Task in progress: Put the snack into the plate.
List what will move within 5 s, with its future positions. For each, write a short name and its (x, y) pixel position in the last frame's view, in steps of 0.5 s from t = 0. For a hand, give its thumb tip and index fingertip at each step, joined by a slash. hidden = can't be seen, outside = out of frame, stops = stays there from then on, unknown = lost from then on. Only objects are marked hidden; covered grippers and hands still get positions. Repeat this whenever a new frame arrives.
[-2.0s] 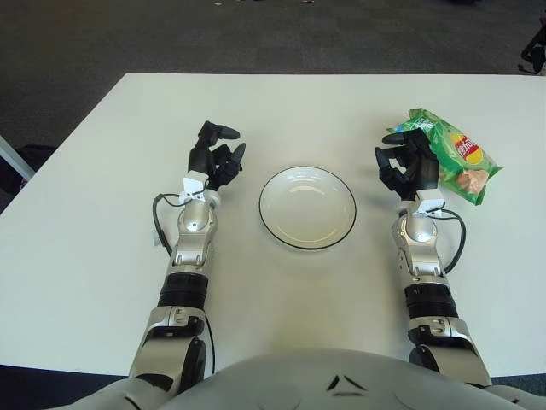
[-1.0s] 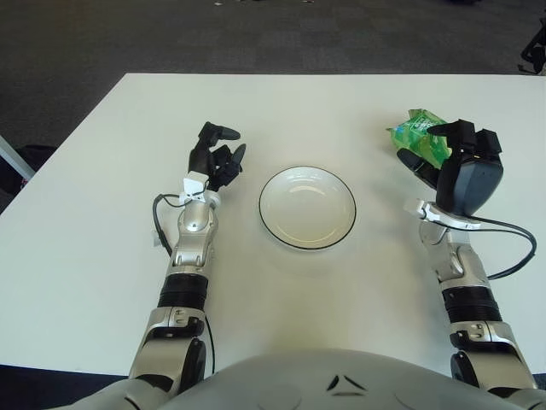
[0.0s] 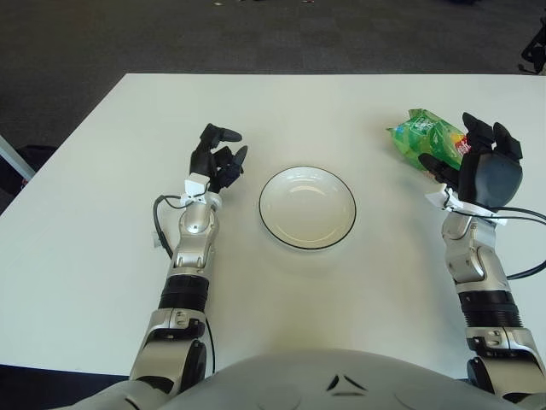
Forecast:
green chip bag: (445, 155) (445, 155) (446, 154) (447, 154) (448, 153) (448, 151) (445, 145) (442, 139) (435, 131) (407, 121) (373, 130)
right robot hand: (420, 156)/(464, 114) (421, 161)/(463, 120) (422, 164)/(462, 127) (425, 166)/(463, 131) (428, 167)/(463, 136) (430, 167)/(463, 139) (428, 162)/(462, 135) (427, 157)/(460, 131) (421, 150)/(456, 124) (397, 144)/(433, 111) (369, 155)/(397, 113)

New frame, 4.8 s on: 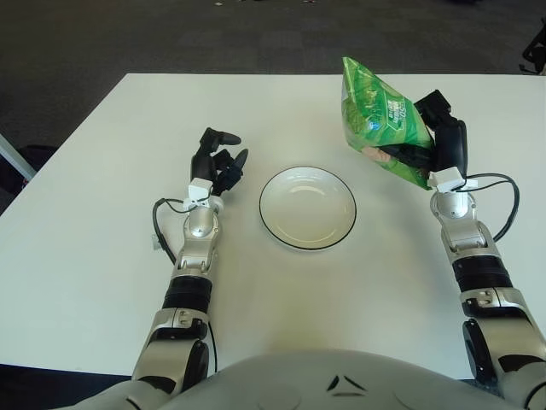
green chip bag: (386, 123) (352, 141) (333, 151) (316, 160) (306, 178) (307, 211) (309, 219) stops
right robot hand: (380, 149)/(413, 108) (354, 165)/(374, 122) (341, 172)/(350, 129) (330, 180)/(333, 139) (329, 193)/(319, 151) (337, 213)/(302, 170) (343, 216)/(300, 167) (348, 214)/(302, 157) (351, 212)/(305, 147) (357, 188)/(325, 120) (376, 154)/(365, 84)

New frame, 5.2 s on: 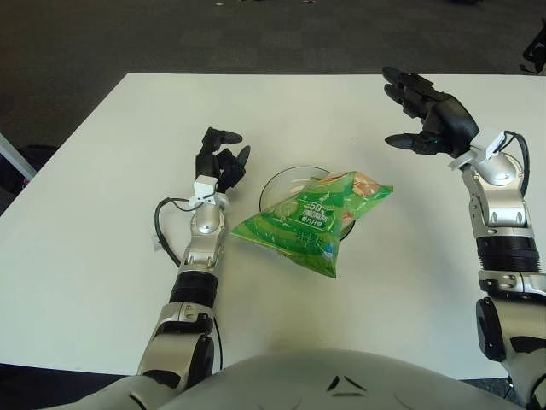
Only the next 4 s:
right robot hand: (386, 140)/(384, 70) (418, 114)/(412, 74) (420, 118)/(414, 100) (408, 138)/(406, 130) (393, 148)/(394, 143) (375, 149)/(380, 141) (368, 155)/(372, 147) (368, 157)/(371, 154) (368, 157)/(371, 154)

